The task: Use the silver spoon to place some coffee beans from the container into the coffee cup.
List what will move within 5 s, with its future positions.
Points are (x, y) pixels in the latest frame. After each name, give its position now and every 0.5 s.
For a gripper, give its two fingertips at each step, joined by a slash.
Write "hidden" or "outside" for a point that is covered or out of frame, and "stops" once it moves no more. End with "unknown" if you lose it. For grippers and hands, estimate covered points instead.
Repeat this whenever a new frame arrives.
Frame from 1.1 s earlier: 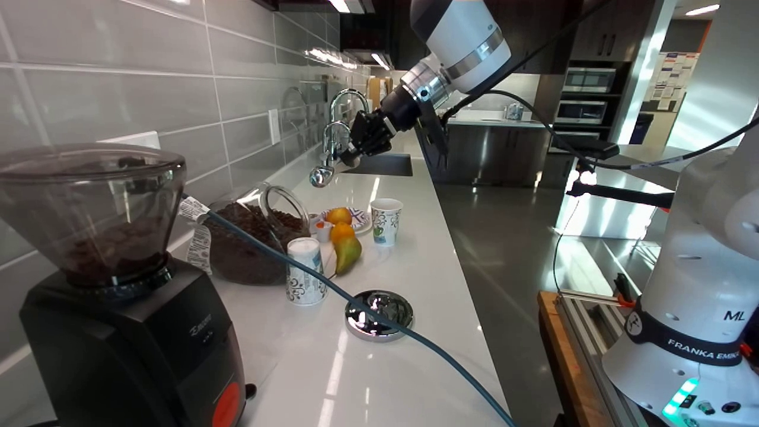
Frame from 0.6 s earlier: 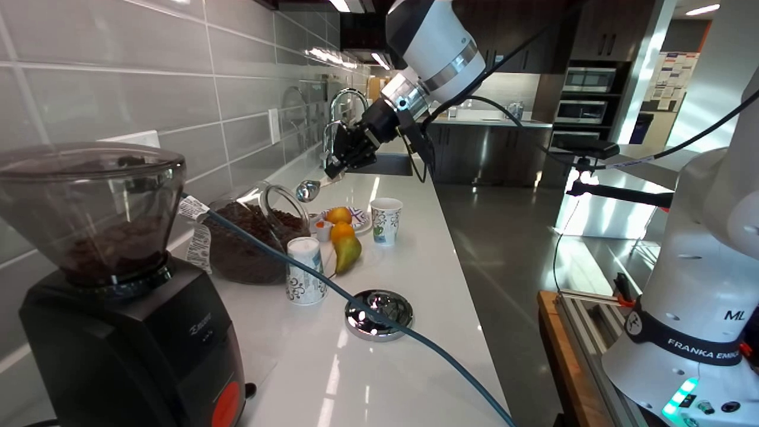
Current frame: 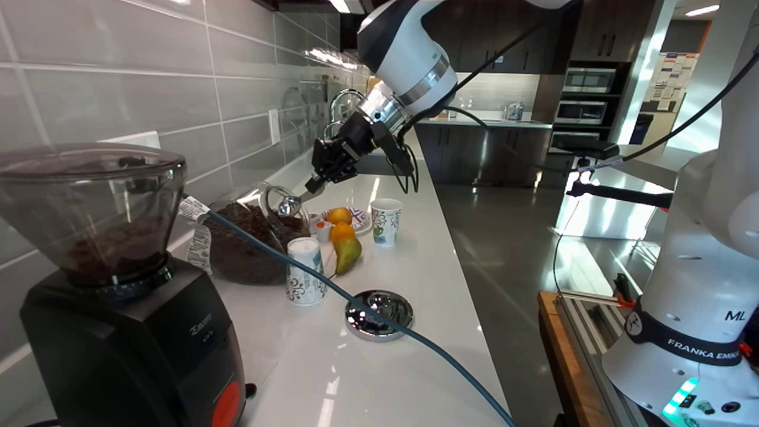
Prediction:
silver spoon: (296, 200) (294, 203) (291, 206) (288, 212) (282, 223) (273, 229) (269, 232) stops
gripper: (310, 191)/(310, 190) (302, 196)/(301, 195) (302, 197)/(301, 196) (302, 202)/(301, 202) (294, 213)/(294, 213) (285, 219)/(284, 219) (282, 224)/(276, 226) (292, 209)/(272, 210) (333, 214)/(308, 217) (380, 199)/(359, 204) (423, 196)/(409, 204)

